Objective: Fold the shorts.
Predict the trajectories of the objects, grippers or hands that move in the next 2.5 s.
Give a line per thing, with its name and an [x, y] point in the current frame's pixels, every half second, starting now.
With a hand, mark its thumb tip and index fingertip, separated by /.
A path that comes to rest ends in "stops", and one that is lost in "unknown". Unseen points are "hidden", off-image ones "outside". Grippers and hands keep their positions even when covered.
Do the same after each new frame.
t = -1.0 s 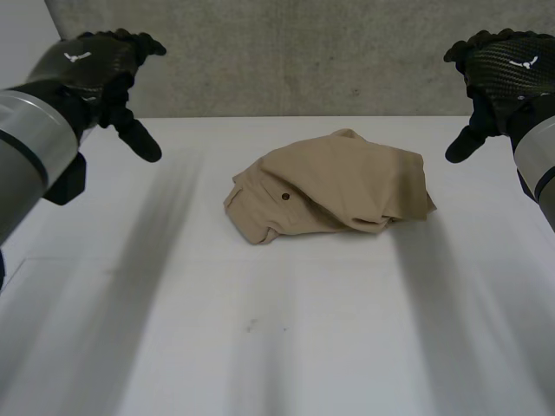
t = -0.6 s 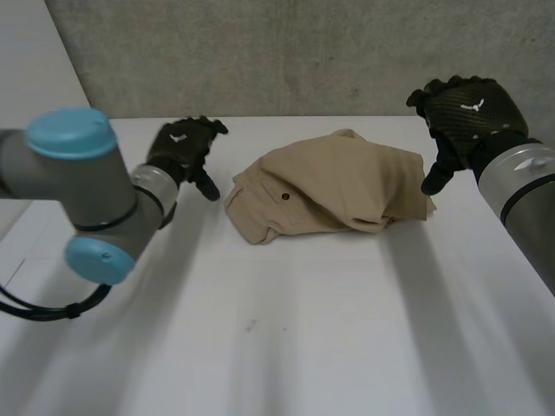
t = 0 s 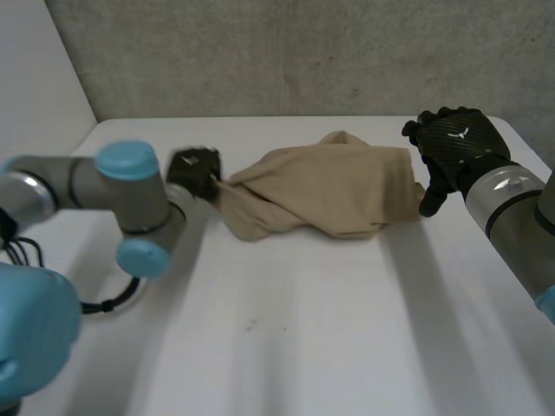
tan shorts: [320, 187] [152, 159] [230, 220] [245, 232] [249, 210] [244, 153]
left black-gloved robot hand: [212, 196]/[217, 179] [116, 47]/[121, 23] [233, 156]/[258, 79] [162, 200]/[182, 133] [159, 179]/[168, 163] [144, 163]/[151, 141]
right black-gloved robot hand: [425, 211]/[404, 133] [422, 210]/[400, 131] [424, 203]/[401, 121] [331, 210]/[310, 141] [307, 152]/[296, 129] [340, 152]/[321, 125]

